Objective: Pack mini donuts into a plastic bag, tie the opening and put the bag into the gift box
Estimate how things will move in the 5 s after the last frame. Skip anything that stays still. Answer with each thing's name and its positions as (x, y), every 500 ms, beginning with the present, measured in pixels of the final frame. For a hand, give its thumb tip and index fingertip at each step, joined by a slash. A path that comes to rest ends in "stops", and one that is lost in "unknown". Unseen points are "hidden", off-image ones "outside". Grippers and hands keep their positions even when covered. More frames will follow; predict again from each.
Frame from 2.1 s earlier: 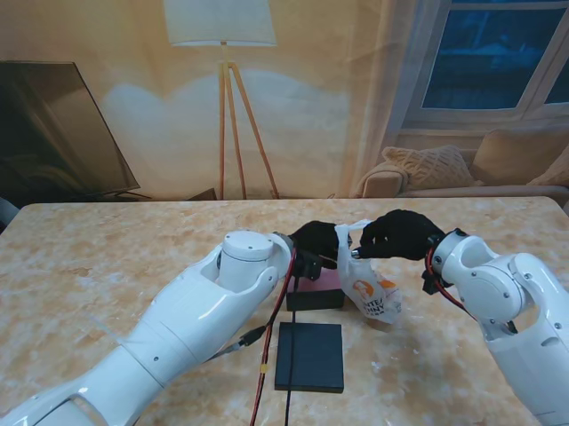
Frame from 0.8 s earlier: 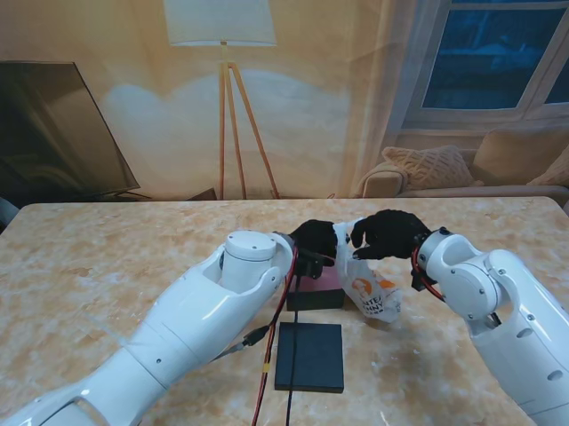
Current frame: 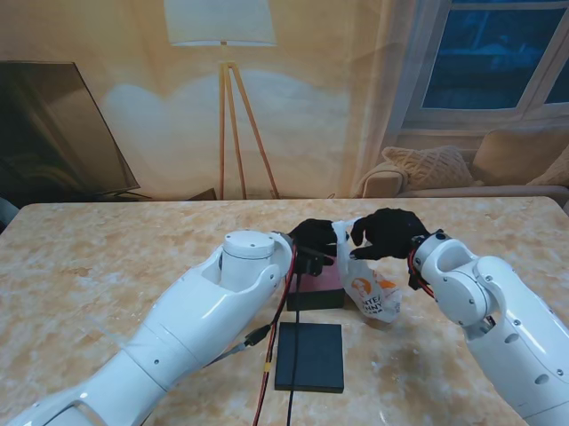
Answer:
right robot hand: (350, 256)/(357, 244) (346, 254)/(353, 244) (337, 250)/(349, 242) (340, 256)/(349, 245) (337, 251)/(348, 242) (339, 249)/(350, 241) (348, 243)/(356, 233) (355, 238)/(360, 228) (357, 236)/(362, 226) (356, 244)/(359, 237) (353, 241)/(357, 233)

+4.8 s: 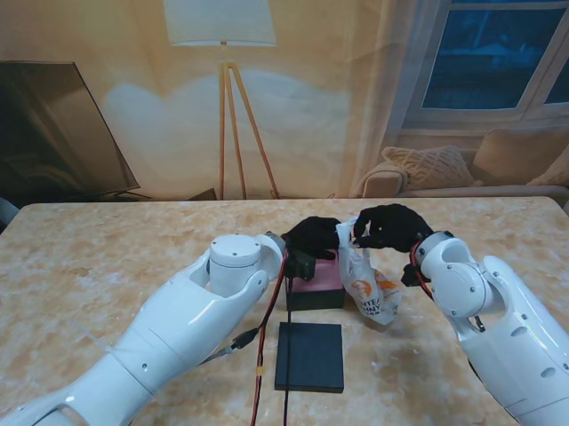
right robot hand: (354, 243)/(357, 235) (352, 239)/(356, 229) (350, 239)/(352, 227) (350, 238)/(349, 220) (349, 238)/(345, 216) (348, 238)/(344, 217) (348, 239)/(347, 219) (350, 235)/(357, 220) (355, 233)/(358, 221) (358, 237)/(359, 226) (365, 235)/(365, 227)

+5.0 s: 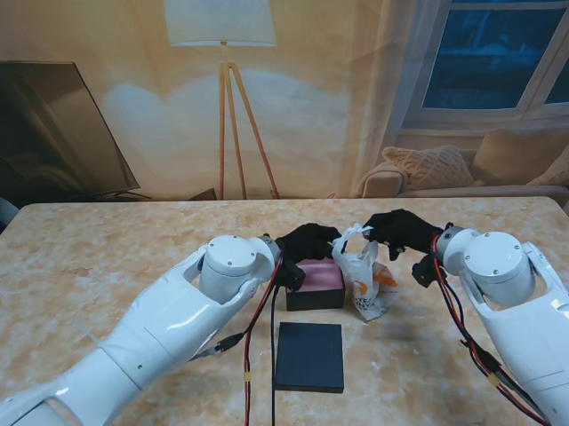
left robot hand: (334, 255)/(344, 244) (331, 254)/(340, 240) (331, 253)/(340, 241) (336, 256)/(339, 247) (337, 259)/(338, 249) (335, 262)/(337, 252) (331, 265)/(336, 255) (323, 266)/(334, 259) (325, 263)/(331, 251) (329, 259)/(331, 240) (330, 255)/(333, 232)
right robot hand: (365, 235)/(365, 227) (368, 228)/(371, 235) (371, 218)/(379, 233) (372, 217)/(384, 233) (372, 219)/(386, 234) (373, 221)/(388, 235) (375, 223)/(390, 237) (376, 224)/(391, 236) (381, 220)/(388, 228) (384, 227)/(386, 218) (386, 222)/(389, 212)

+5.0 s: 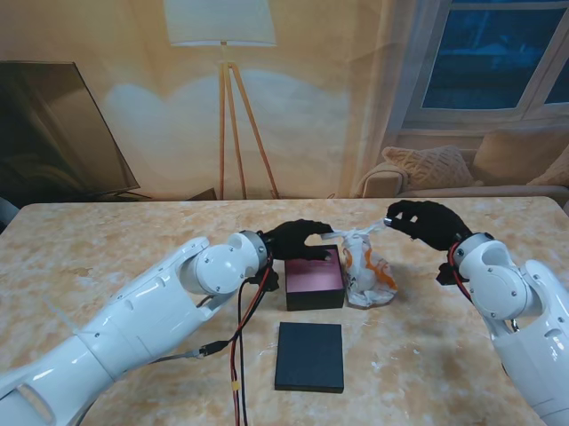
white plastic bag with orange print: (367, 271) (365, 269) (365, 266) (365, 266) (366, 267) (366, 269) (367, 271) (368, 273) (367, 260) (352, 244) (321, 242)
left robot hand: (330, 255)/(333, 232) (333, 254)/(344, 230) (337, 242)/(352, 216) (342, 230)/(341, 206) (350, 238)/(345, 217) (349, 247)/(356, 227) (346, 246)/(356, 232) (349, 245)/(359, 237) (365, 230)/(376, 226) (351, 210)/(362, 206) (324, 206)/(334, 201)
right robot hand: (386, 222)/(389, 212) (385, 221)/(389, 211) (384, 221)/(389, 211) (386, 219)/(390, 210) (385, 218)/(389, 209) (385, 218)/(390, 209) (387, 216)/(392, 207) (389, 214)/(394, 205) (393, 208)/(398, 199) (389, 204)/(393, 196) (374, 219)/(378, 212)

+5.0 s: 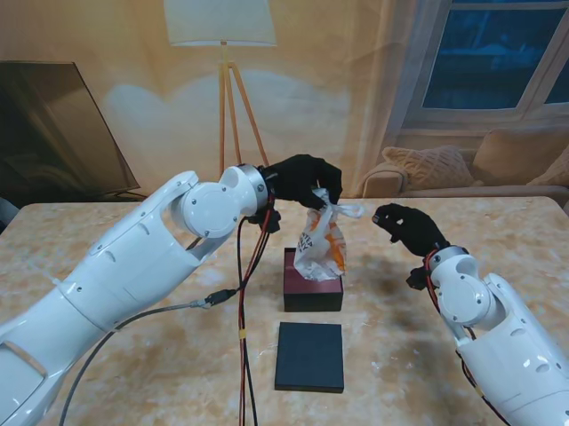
white plastic bag with orange print: (321, 242) (309, 249) (313, 259) (317, 270) (315, 276) stops
left robot hand: (324, 206)/(334, 201) (310, 214)/(321, 210) (314, 230)/(324, 227) (317, 246)/(327, 243) (311, 265)/(321, 263) (313, 269)/(324, 263) (319, 263)/(334, 249) (326, 257)/(343, 236) (317, 268)/(331, 250) (309, 280)/(319, 264) (316, 288)/(323, 276)
right robot hand: (374, 219)/(378, 212) (365, 228)/(369, 221) stops

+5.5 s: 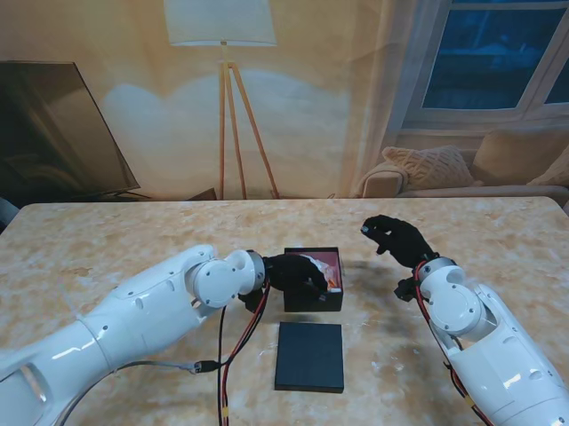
black square box lid: (309, 357) (309, 357) (309, 357) (309, 357) (309, 357) (309, 357) (309, 357) (309, 357) (311, 351) (313, 343) (314, 336)
left robot hand: (323, 297)/(326, 288) (324, 279)/(331, 272) (327, 278)/(333, 272) (326, 297)/(328, 288) (312, 290)/(314, 278) (299, 283)/(300, 268) (262, 311)/(266, 303) (255, 331)/(262, 330) (259, 329)/(267, 330) (265, 324)/(273, 324) (270, 318)/(279, 319)
right robot hand: (363, 229)/(366, 222) (363, 229)/(366, 222) (363, 229)/(366, 222) (363, 233)/(366, 226) (365, 254)/(366, 248) (367, 276)/(365, 269) (377, 309)/(362, 307) (371, 331)/(352, 332) (367, 331)/(349, 331) (363, 327)/(348, 326) (360, 322)/(346, 320)

